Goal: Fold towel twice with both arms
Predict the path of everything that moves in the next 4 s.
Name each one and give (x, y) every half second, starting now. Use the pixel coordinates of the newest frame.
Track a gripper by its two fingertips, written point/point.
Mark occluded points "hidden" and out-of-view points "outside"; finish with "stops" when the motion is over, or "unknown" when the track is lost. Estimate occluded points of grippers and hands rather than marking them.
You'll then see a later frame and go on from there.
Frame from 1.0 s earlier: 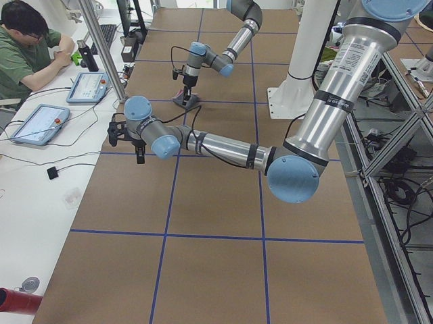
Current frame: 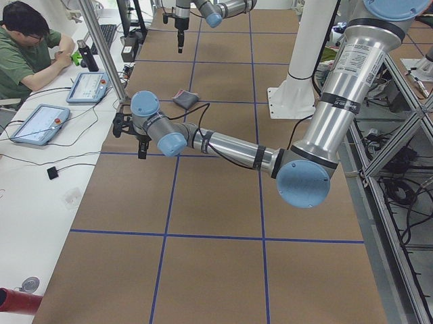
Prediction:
robot's left gripper: (143, 156)/(146, 136) (148, 185)/(156, 165) (170, 208)/(179, 186) (184, 227)/(193, 205) (195, 232)/(201, 209) stops
robot's right gripper: (180, 54)/(179, 49) (190, 25)/(187, 18) (202, 18)/(199, 10) (211, 9)/(209, 3) (220, 5)/(219, 0) stops

